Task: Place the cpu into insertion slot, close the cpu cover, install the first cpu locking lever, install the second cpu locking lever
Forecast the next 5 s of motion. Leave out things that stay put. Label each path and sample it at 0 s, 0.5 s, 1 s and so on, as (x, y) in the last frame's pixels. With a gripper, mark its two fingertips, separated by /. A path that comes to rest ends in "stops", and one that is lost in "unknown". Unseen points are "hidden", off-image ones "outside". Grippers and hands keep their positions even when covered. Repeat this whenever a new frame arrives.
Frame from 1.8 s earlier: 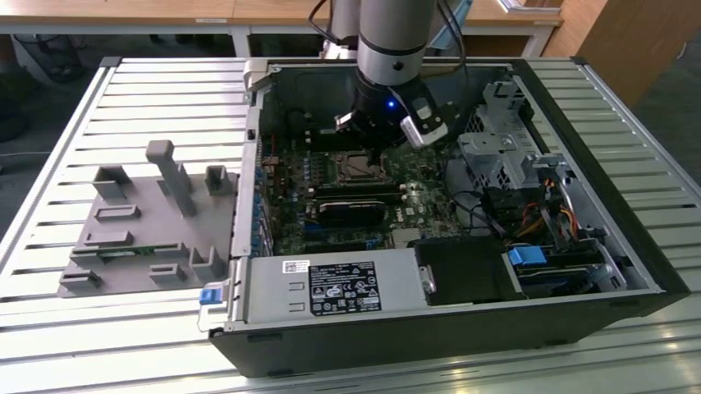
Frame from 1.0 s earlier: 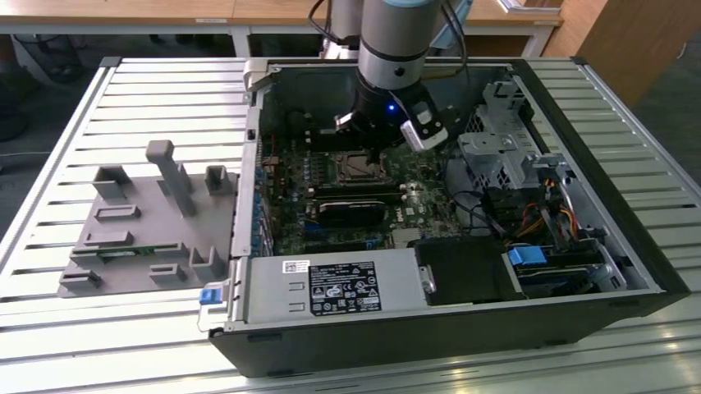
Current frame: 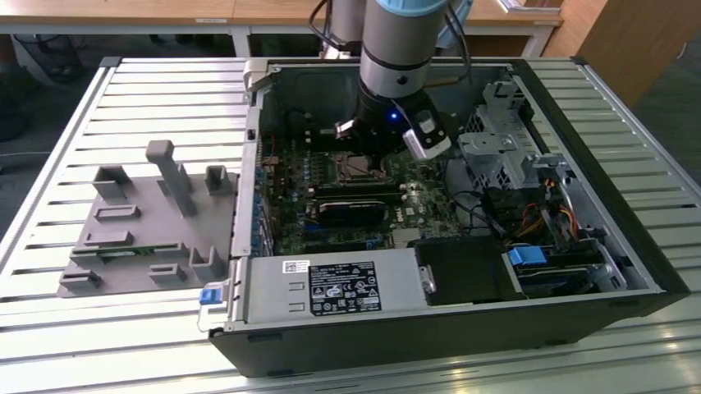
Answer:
gripper: (375, 168)/(374, 168) (371, 170)/(371, 170) (363, 171)/(363, 171) (356, 172)/(355, 172) (354, 175)/(354, 176) (351, 176)/(351, 176) (347, 177)/(346, 177) (346, 179)/(345, 179) (345, 182)/(344, 182) stops

